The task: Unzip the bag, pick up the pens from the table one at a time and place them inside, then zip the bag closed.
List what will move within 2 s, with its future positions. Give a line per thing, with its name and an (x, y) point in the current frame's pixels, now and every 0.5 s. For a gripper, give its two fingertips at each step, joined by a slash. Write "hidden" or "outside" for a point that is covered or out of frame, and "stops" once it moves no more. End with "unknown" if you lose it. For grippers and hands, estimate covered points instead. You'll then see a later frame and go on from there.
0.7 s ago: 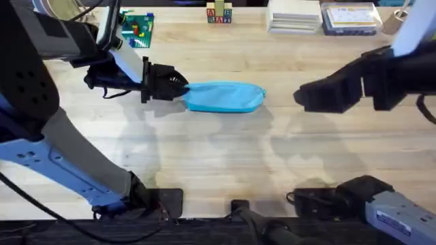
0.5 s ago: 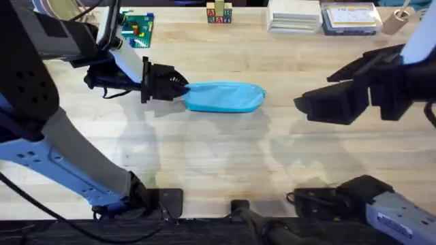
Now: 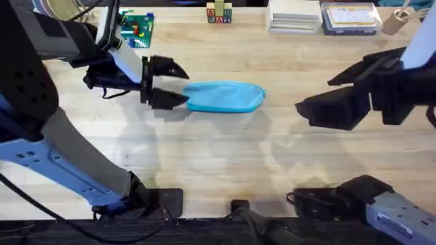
robot's left gripper: (188, 77)/(189, 94) (187, 72)/(189, 99) (184, 60)/(187, 96) (176, 58)/(184, 98) (183, 77)/(198, 120)

